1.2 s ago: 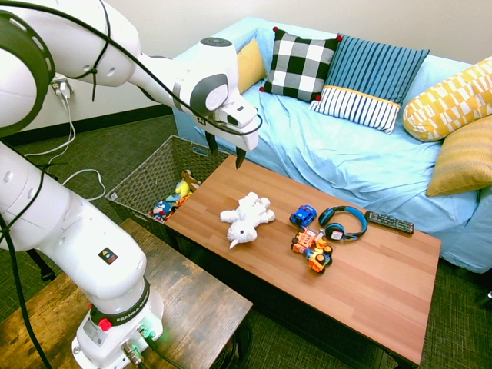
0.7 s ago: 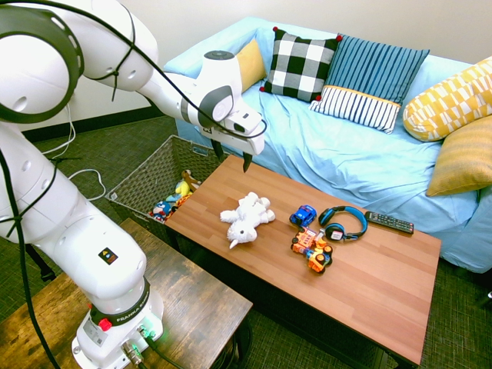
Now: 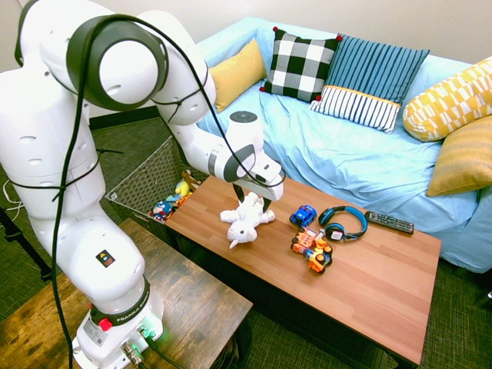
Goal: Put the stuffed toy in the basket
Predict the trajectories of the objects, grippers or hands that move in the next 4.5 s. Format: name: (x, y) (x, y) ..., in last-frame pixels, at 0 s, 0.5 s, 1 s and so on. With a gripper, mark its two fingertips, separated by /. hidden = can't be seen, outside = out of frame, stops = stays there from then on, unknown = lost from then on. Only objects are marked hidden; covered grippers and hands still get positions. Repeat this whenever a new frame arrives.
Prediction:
white stuffed unicorn: (248, 219) (248, 219) (248, 219) (248, 219) (247, 217) (240, 196) (228, 173) (186, 150) (170, 159) (173, 161)
gripper: (265, 207)/(244, 198) (261, 222)/(242, 211) (259, 227)/(240, 216) (258, 231)/(240, 220) (256, 231)/(243, 223) (255, 219)/(248, 215) (226, 174)/(223, 173) (184, 150)/(181, 149) (173, 161)/(170, 160) (175, 162)/(171, 161)

